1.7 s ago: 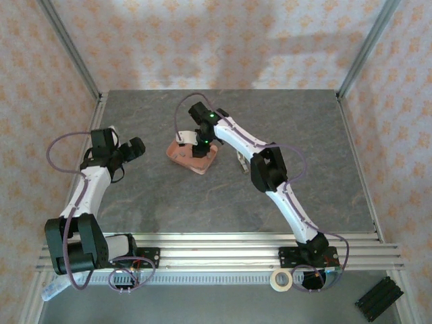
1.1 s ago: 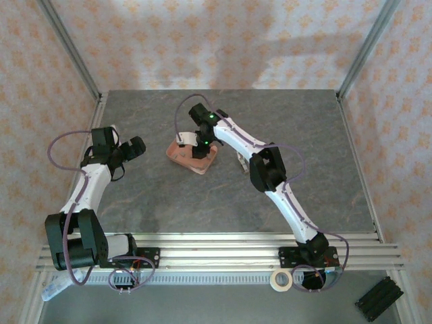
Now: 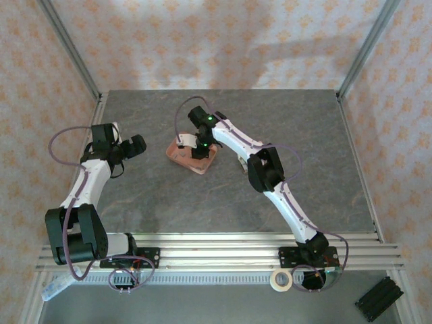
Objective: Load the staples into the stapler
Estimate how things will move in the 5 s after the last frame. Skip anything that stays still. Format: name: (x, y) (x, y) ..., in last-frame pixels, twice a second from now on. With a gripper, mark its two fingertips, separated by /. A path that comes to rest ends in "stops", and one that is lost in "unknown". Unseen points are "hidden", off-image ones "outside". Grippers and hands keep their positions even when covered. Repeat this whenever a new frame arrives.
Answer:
robot's left gripper: (120, 153)/(140, 144) (119, 151)/(139, 142) (121, 147)/(143, 140) (128, 152)/(150, 147) (146, 154)/(168, 158) (160, 153)/(180, 158) (172, 154)/(192, 160) (182, 151)/(201, 158) (185, 152)/(204, 158) (185, 154)/(203, 161) (186, 156)/(204, 162)
robot's right gripper: (194, 158)/(194, 156) (191, 155)/(191, 154) (190, 148)/(190, 146) (211, 151)/(212, 150) (238, 169)/(239, 168) (246, 179)/(247, 179) (255, 193)/(256, 193) (255, 197)/(261, 196) (254, 180)/(262, 180) (254, 192)/(261, 191) (253, 193)/(258, 192)

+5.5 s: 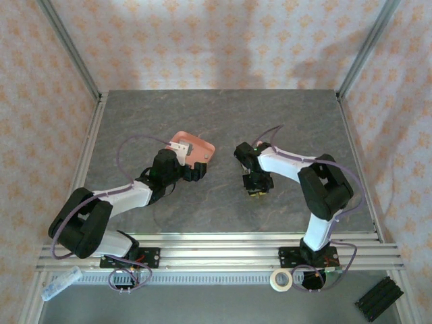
pink stapler: (260, 155) (260, 155) (260, 155) (260, 155) (260, 155) (260, 156) (259, 156) (259, 156) (260, 159) (261, 163) (263, 167)
robot's left gripper: (186, 157)/(205, 163) (186, 158)/(205, 163) (187, 153)/(205, 159) (194, 147)/(213, 153) (198, 142)/(217, 147) stops
robot's right gripper: (255, 194)/(260, 193) (256, 194)/(259, 194) (257, 175)/(259, 175) (265, 157)/(267, 157) (261, 159)/(263, 159) (260, 158)/(262, 158) (259, 158)/(261, 158) (260, 160)/(261, 160) (260, 162)/(262, 162) (263, 170)/(265, 170) (263, 173)/(267, 173)

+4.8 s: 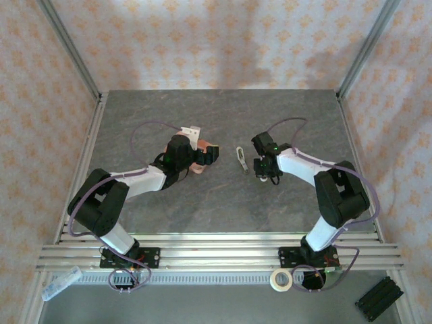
robot's left gripper: (198, 142)/(216, 147) (198, 143)/(216, 147) (199, 141)/(218, 146) (200, 141)/(218, 146) (202, 140)/(220, 145) (203, 140)/(220, 145) (204, 140)/(221, 145) (205, 140)/(222, 145) (207, 137)/(224, 142) (223, 135)/(239, 142) (249, 133)/(263, 141)
robot's right gripper: (263, 172)/(266, 172) (263, 171)/(269, 171) (263, 171)/(269, 172) (264, 174)/(267, 174) (266, 169)/(270, 170) (265, 174)/(268, 174) (265, 173)/(268, 174) (264, 172)/(268, 173) (264, 172)/(268, 173) (264, 164)/(270, 166) (264, 162)/(270, 165)

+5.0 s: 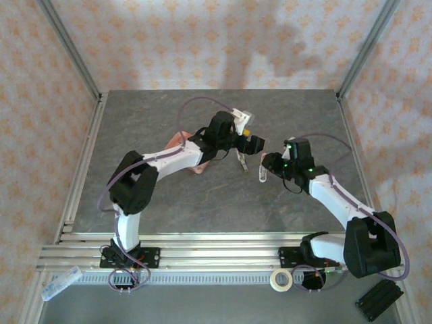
pink stapler: (263, 167) (263, 167) (263, 168) (263, 171) (263, 175) stops
robot's left gripper: (249, 133)/(264, 141) (263, 144)/(275, 153) (267, 153)/(277, 163) (265, 166)/(273, 175) (257, 165)/(266, 177) (247, 156)/(257, 167) (242, 152)/(253, 161) (236, 139)/(250, 147) (236, 146)/(250, 152) (246, 157)/(256, 165) (235, 156)/(247, 164)
robot's right gripper: (264, 161)/(270, 165) (276, 167)/(280, 172) (278, 170)/(282, 175) (280, 173)/(285, 178) (278, 174)/(283, 180) (265, 170)/(268, 172) (266, 176)/(266, 176) (267, 160)/(272, 163) (269, 163)/(274, 167) (269, 163)/(274, 167) (262, 163)/(268, 166)

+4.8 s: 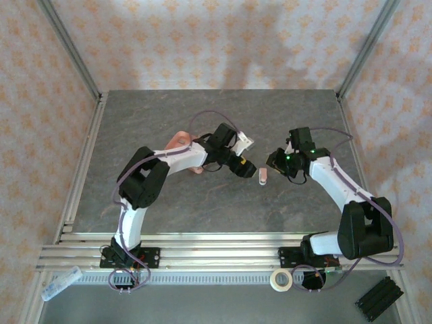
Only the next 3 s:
robot's left gripper: (245, 162)/(255, 171) (222, 142)/(236, 148) (217, 145)/(231, 151) (166, 135)/(189, 137) (123, 163)/(147, 158) (121, 151)/(145, 145) (124, 151)/(147, 147)
robot's right gripper: (269, 164)/(274, 167) (248, 160)/(252, 161) (248, 167)/(250, 167) (265, 138)/(287, 146) (295, 144)/(317, 153) (292, 152)/(314, 158) (292, 150)/(314, 156)

